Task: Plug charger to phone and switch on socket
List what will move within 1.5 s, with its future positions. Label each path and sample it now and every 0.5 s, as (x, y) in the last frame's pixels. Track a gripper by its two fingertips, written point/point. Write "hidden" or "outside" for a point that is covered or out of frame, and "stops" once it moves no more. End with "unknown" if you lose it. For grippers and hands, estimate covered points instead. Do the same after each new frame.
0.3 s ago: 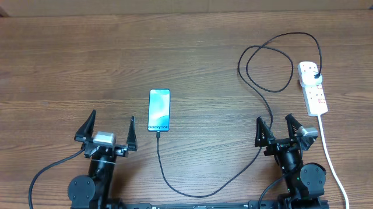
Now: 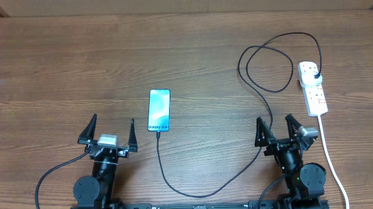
robot's left gripper: (97, 115)/(132, 119) (103, 120)/(135, 124) stops

